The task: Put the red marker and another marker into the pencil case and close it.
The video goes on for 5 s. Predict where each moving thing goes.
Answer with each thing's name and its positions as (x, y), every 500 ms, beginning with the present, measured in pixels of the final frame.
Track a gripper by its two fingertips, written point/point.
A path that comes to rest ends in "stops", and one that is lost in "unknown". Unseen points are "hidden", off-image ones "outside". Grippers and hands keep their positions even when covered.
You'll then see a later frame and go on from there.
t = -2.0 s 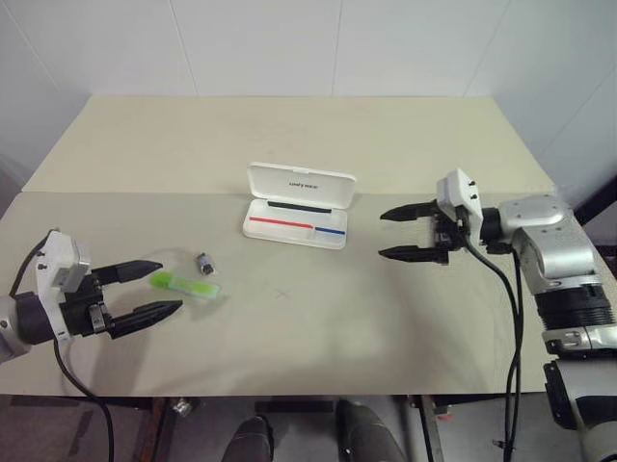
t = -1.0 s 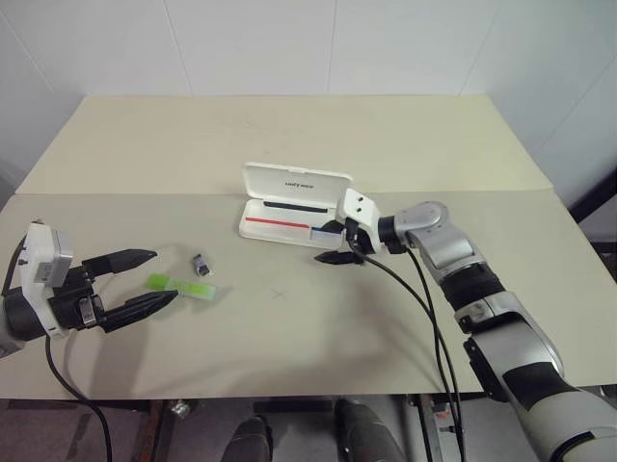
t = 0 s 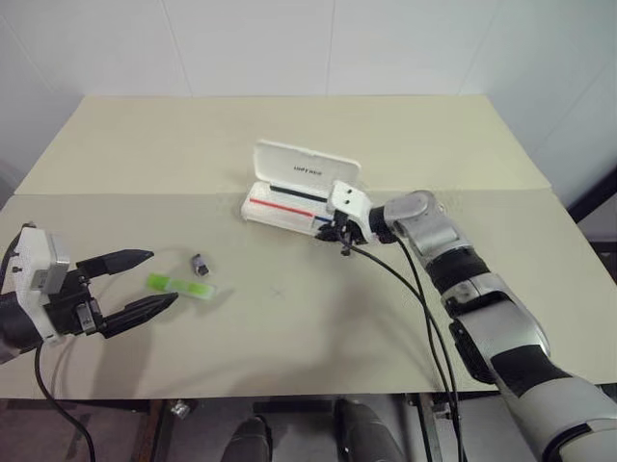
white pencil case: (302, 190) (316, 239) (315, 255) (314, 271) stops
left gripper: (154, 253)/(178, 295) (173, 242)/(192, 281) (178, 242)/(196, 282) (183, 243)/(200, 282) (190, 242)/(205, 282) (197, 243)/(213, 283) (199, 243)/(214, 282) (201, 240)/(216, 280) (211, 235)/(227, 275) (213, 236)/(228, 276) (212, 240)/(228, 279)
right gripper: (318, 228)/(314, 237) (347, 273)/(344, 282) (342, 282)/(344, 305) (337, 290)/(343, 328) (353, 270)/(355, 308) (384, 240)/(379, 274) (406, 212)/(384, 235) (424, 207)/(386, 218) (444, 211)/(404, 214) (457, 218)/(416, 218) (452, 227)/(415, 227)

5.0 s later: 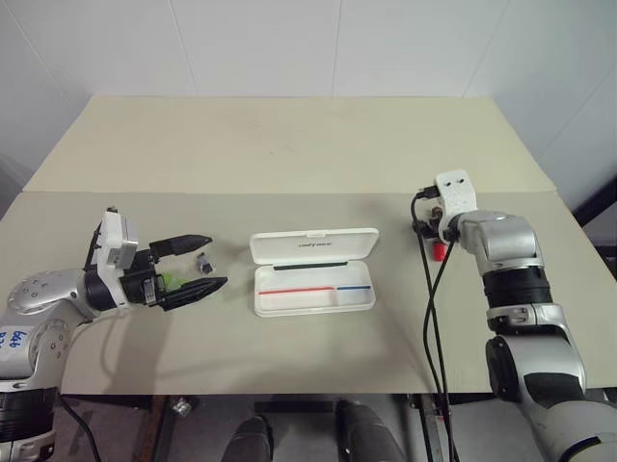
red and black marker: (438, 234) (407, 218) (350, 187) (314, 230) (310, 281) (305, 270) stops
left gripper: (212, 240)/(228, 279) (210, 240)/(226, 280) (211, 238)/(227, 279) (212, 241)/(227, 282) (211, 247)/(225, 288) (209, 249)/(224, 291) (207, 245)/(224, 286) (163, 269)/(181, 305) (161, 257)/(168, 292) (169, 265)/(171, 296) (166, 272)/(168, 288)
right gripper: (452, 227)/(415, 227) (408, 210)/(396, 214) (338, 171)/(332, 184) (296, 216)/(293, 233) (290, 270)/(290, 289) (283, 251)/(288, 291) (294, 259)/(302, 303) (332, 242)/(340, 289) (334, 244)/(339, 289) (340, 237)/(344, 282) (338, 233)/(341, 279)

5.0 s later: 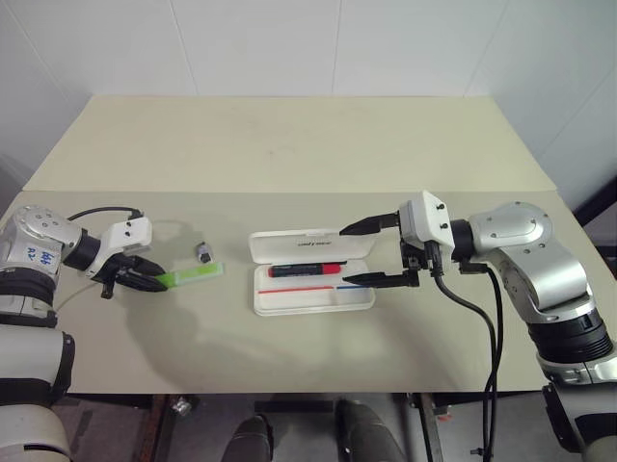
green highlighter: (189, 275) (186, 244) (229, 162) (313, 242) (313, 287) (314, 290) (305, 289) (303, 291) stops
left gripper: (166, 272)/(168, 288) (162, 244)/(167, 260) (202, 169)/(212, 193) (282, 244)/(287, 267) (286, 278)/(287, 298) (291, 282)/(293, 301) (281, 283)/(284, 300) (281, 281)/(282, 306) (281, 277)/(282, 316) (313, 199)/(325, 246) (198, 162)/(238, 162)
right gripper: (338, 233)/(341, 279) (351, 224)/(352, 270) (383, 225)/(384, 267) (395, 220)/(392, 259) (409, 232)/(403, 269) (414, 242)/(410, 281) (411, 242)/(407, 281) (410, 243)/(404, 281) (408, 243)/(402, 280) (409, 243)/(403, 280) (410, 222)/(407, 260)

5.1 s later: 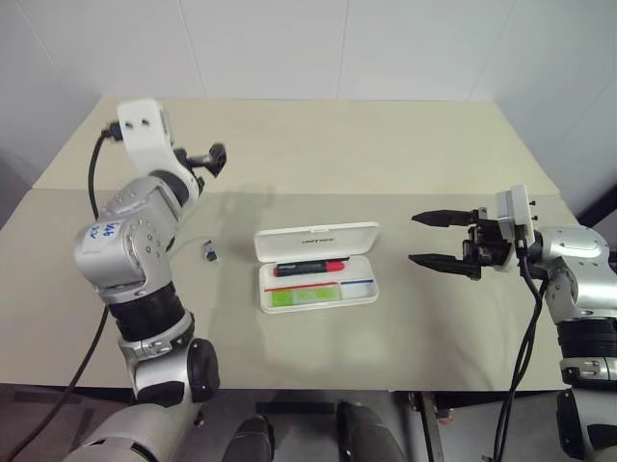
white pencil case: (318, 268) (322, 268) (322, 268) (321, 268) (320, 268) (325, 269) (321, 267) (319, 267) (319, 267) (320, 258) (323, 217)
red and black marker: (308, 268) (313, 268) (313, 268) (312, 268) (311, 268) (315, 269) (311, 267) (309, 267) (309, 267) hidden (315, 214)
green highlighter: (305, 295) (309, 295) (309, 295) (308, 295) (308, 296) (312, 296) (307, 295) (306, 295) (306, 295) (306, 287) (311, 249)
small grey and black eraser: (209, 251) hidden hidden hidden (197, 145) (335, 117) (387, 218) (380, 272) (372, 272) (365, 275) (365, 232)
left gripper: (174, 154)/(221, 145) (198, 234)/(243, 227) (201, 244)/(237, 240) (184, 200)/(202, 195) (190, 148)/(201, 146) (330, 117)/(336, 129) (380, 214)/(386, 227) (375, 267)/(379, 281) (368, 269)/(372, 281) (364, 265)/(371, 281) (369, 206)/(388, 240)
right gripper: (411, 218)/(408, 256) (413, 218)/(410, 256) (413, 220)/(410, 258) (412, 219)/(408, 257) (411, 218)/(407, 254) (408, 214)/(403, 251) (413, 222)/(409, 258) (425, 228)/(420, 265) stops

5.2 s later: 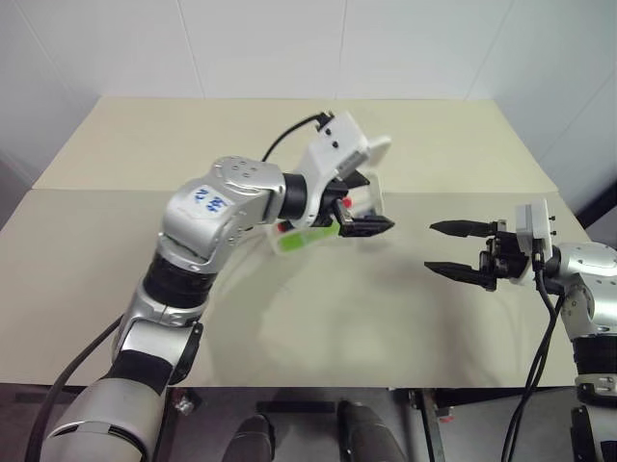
white pencil case: (324, 200) (319, 195) (321, 205) (323, 215) (323, 215) (323, 215) (323, 215) (323, 215) (323, 215) (328, 225) (329, 233)
red and black marker: (315, 214) hidden hidden hidden (318, 226) (318, 226) (318, 226) (318, 226) (318, 226) (320, 226) hidden
green highlighter: (312, 234) (314, 229) (318, 239) (322, 247) (322, 247) (322, 247) (322, 247) (322, 247) (322, 247) (324, 247) hidden
small grey and black eraser: (365, 216) (362, 207) (362, 223) (362, 236) (362, 236) (362, 236) (362, 236) (362, 236) (362, 236) (363, 237) hidden
left gripper: (370, 182)/(394, 223) (365, 193)/(389, 233) (368, 213)/(393, 250) (362, 227)/(388, 261) (341, 201)/(354, 220) (328, 178)/(333, 185) (269, 153)/(272, 158) (248, 169)/(250, 173) (261, 187)/(263, 191) (281, 201)/(282, 206) (297, 224)/(299, 229)
right gripper: (429, 226)/(424, 264) (428, 223)/(423, 261) (426, 222)/(421, 259) (424, 221)/(418, 258) (421, 222)/(416, 258) (420, 221)/(414, 257) (419, 220)/(414, 257) (419, 220)/(413, 255) (418, 221)/(413, 257) (417, 211)/(411, 246) (405, 203)/(400, 236)

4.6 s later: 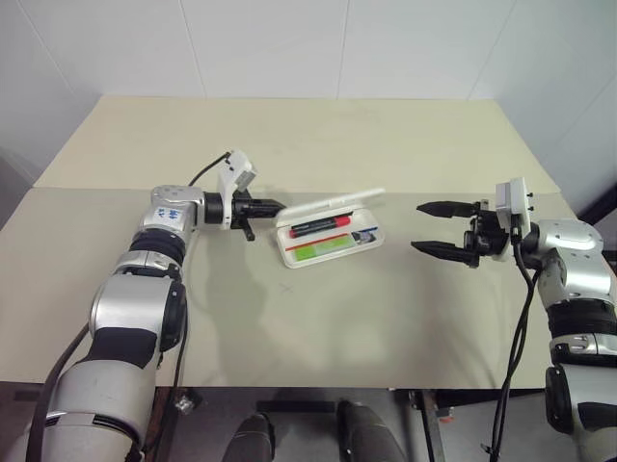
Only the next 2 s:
left gripper: (284, 204)/(286, 209) (300, 229)/(302, 234) (303, 234)/(305, 240) (293, 221)/(297, 230) (283, 208)/(289, 220)
right gripper: (416, 208)/(411, 244) (402, 202)/(397, 234) (394, 200)/(389, 231) (392, 201)/(387, 232) (389, 201)/(384, 233)

